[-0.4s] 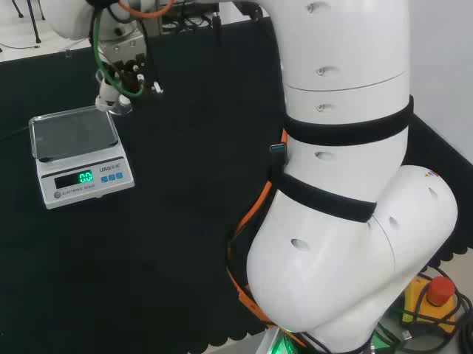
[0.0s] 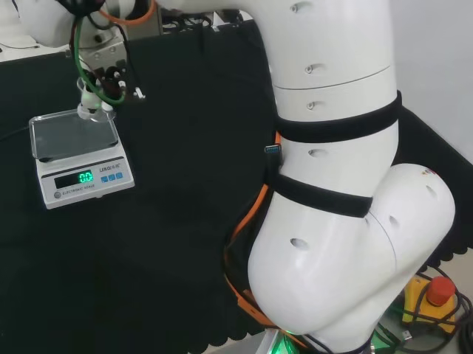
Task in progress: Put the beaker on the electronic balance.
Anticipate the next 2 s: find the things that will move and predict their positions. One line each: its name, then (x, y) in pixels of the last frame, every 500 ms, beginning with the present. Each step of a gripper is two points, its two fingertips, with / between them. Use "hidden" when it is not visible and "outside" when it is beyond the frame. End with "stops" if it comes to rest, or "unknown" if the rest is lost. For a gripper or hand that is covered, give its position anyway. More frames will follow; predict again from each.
clear glass beaker: (98, 105) (83, 108) (78, 118) (79, 123) (79, 123)
robot gripper: (86, 114)/(106, 103) (72, 116)/(91, 105) (66, 126)/(85, 115) (67, 130)/(85, 119) (67, 130)/(85, 119)

